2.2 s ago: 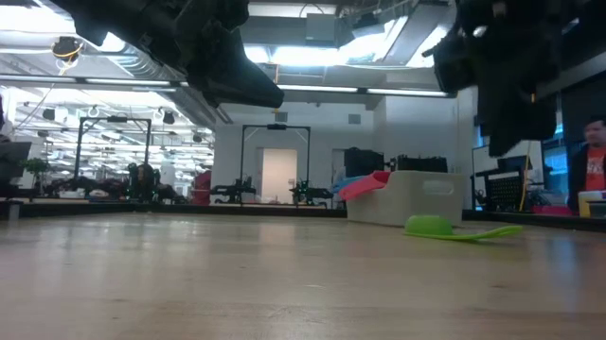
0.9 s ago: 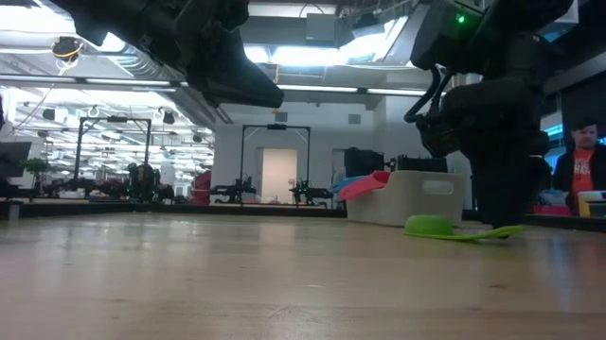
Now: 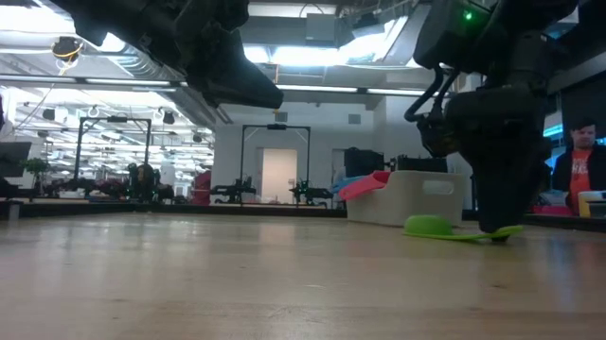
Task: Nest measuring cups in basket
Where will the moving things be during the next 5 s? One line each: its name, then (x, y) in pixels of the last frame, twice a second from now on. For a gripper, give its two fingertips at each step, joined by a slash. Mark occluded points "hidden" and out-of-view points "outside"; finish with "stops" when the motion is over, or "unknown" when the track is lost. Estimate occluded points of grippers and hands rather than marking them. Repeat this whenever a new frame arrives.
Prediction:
green measuring cup: (451, 230) (435, 228) (438, 232) (438, 232) (438, 232) (438, 232) (438, 232) (438, 232) (457, 209) (507, 213) (557, 241)
robot's left gripper: (280, 102)/(281, 97) (280, 102)/(281, 97) (280, 102)/(281, 97) (280, 102)/(281, 97) (280, 102)/(281, 97) (280, 102)/(281, 97) (280, 102)/(281, 97) (281, 102)/(281, 97) (281, 102)/(281, 97) (280, 102)/(281, 97) (285, 92)/(287, 86)
robot's right gripper: (494, 239)/(504, 247) (500, 244)/(507, 247) (497, 239)/(502, 243) (498, 217)/(496, 222) (513, 214)/(507, 219) (519, 215)/(511, 221) (521, 210)/(508, 222) (527, 239)/(508, 241) (519, 245)/(512, 244) stops

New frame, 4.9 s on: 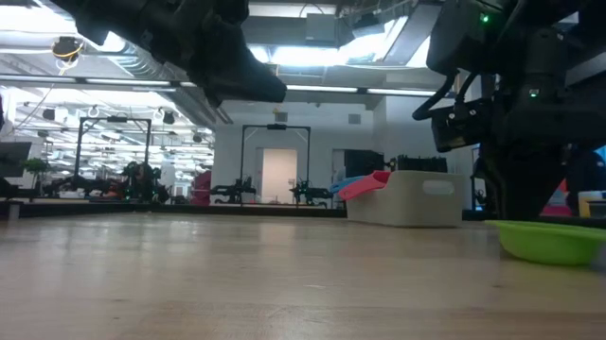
green measuring cup: (557, 241) (557, 241) (557, 241) (557, 241) (557, 241) (557, 241) (557, 241) (559, 239) (553, 220) (503, 159) (424, 144)
robot's right gripper: (516, 245)/(512, 244) (516, 188)/(510, 193) (524, 174)/(516, 187) (519, 172)/(508, 194) (523, 205)/(511, 223) (538, 221)/(522, 236) (539, 226)/(525, 238) (546, 250)/(534, 259) (535, 249)/(534, 250) (446, 158)/(445, 159) (375, 128)/(375, 128)

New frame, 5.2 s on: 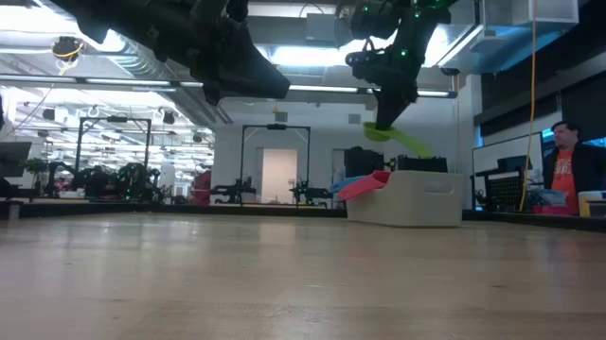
green measuring cup: (393, 138) (379, 131) (374, 150) (381, 157) (388, 165) (387, 171) (384, 176) (381, 182) (378, 184) (375, 184) (373, 184)
robot's right gripper: (379, 133)/(380, 133) (381, 137)/(382, 138) (380, 152)/(380, 152) (392, 163)/(392, 163) (398, 165)/(399, 165) (396, 176)/(398, 177) (393, 176)/(400, 177) (392, 167)/(402, 169) (391, 139)/(399, 142) (359, 135)/(362, 141) (360, 141)/(360, 146)

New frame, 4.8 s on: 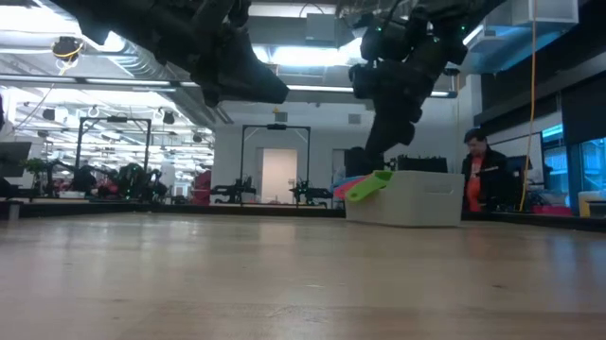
green measuring cup: (373, 184) (373, 184) (373, 184) (376, 181) (380, 177) (382, 175) (378, 179) (373, 184) (375, 182) (380, 175) (380, 177)
robot's left gripper: (284, 98)/(286, 92) (342, 104)/(346, 98) (383, 168)/(389, 167) (362, 200)/(367, 200) (353, 200)/(358, 200) (346, 197)/(351, 198) (347, 196)/(353, 197) (348, 184)/(353, 184) (362, 193)/(367, 193) (343, 202)/(348, 204) (344, 201)/(348, 202)
robot's right gripper: (368, 152)/(370, 158) (370, 131)/(369, 132) (376, 137)/(378, 137) (373, 165)/(374, 164) (373, 179)/(374, 178) (375, 181)/(376, 180) stops

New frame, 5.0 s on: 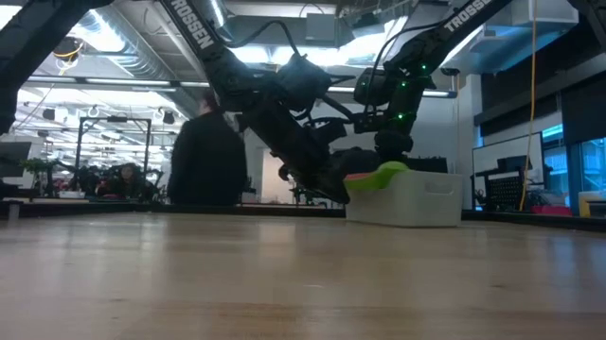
green measuring cup: (380, 177) (390, 173) (398, 174) (401, 180) (401, 180) (401, 180) (401, 180) (400, 179) (397, 174) (393, 162) (389, 159)
robot's left gripper: (343, 201)/(348, 202) (350, 194)/(354, 195) (351, 193)/(355, 194) (352, 194)/(357, 194) (354, 194)/(359, 194) (357, 193)/(361, 194) (357, 193)/(361, 194) (357, 193)/(361, 194) (357, 193)/(361, 193) (362, 176)/(367, 176) (367, 163)/(372, 162)
robot's right gripper: (380, 183)/(380, 182) (386, 185)/(384, 184) (401, 187)/(398, 187) (397, 175)/(395, 174) (403, 138)/(401, 145) (421, 156)/(416, 159) (420, 166)/(416, 168) (418, 177)/(415, 179) (413, 179)/(412, 179) (400, 159)/(400, 159) (392, 158)/(391, 158)

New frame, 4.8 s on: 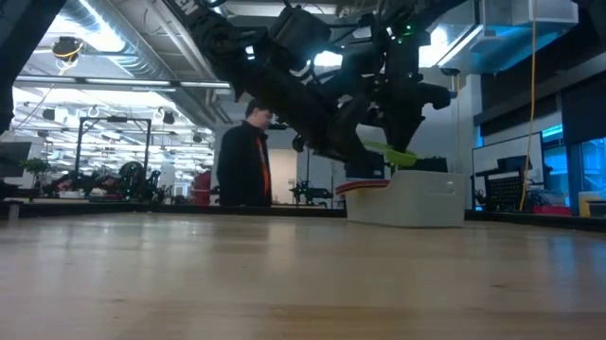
green measuring cup: (390, 154) (386, 170) (381, 181) stops
robot's left gripper: (366, 163)/(371, 162) (367, 163)/(372, 162) (367, 163)/(372, 162) (367, 163)/(372, 162) (348, 83)/(351, 82) (254, 18)/(254, 14) (184, 40)/(182, 35) (161, 57)/(159, 53) (163, 72)/(160, 68) stops
robot's right gripper: (399, 157)/(397, 157) (393, 166)/(390, 166) (390, 172)/(386, 172) (391, 171)/(383, 171) (385, 112)/(380, 113) (423, 58)/(419, 62) (459, 74)/(456, 78) (489, 23)/(480, 32) outside outside outside/(492, 8)

